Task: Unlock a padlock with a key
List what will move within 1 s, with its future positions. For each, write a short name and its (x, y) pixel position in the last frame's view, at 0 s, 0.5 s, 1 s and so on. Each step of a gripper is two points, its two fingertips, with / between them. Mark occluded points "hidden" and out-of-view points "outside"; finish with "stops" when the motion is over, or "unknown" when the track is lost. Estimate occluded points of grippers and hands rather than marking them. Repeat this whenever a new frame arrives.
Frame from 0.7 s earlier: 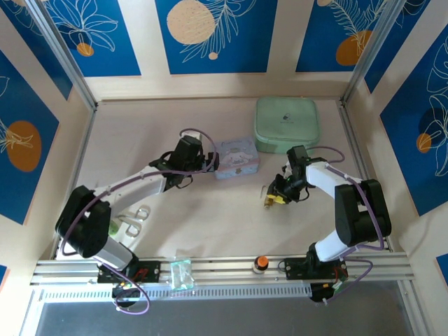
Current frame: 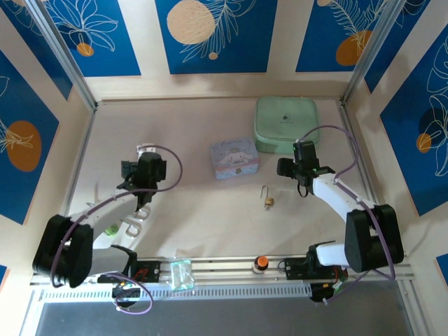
left gripper: (140, 178)/(161, 178) (130, 183)/(150, 182) (130, 181)/(150, 178)
right gripper: (285, 178)/(286, 170) (297, 175)/(306, 175) (294, 174)/(308, 177)

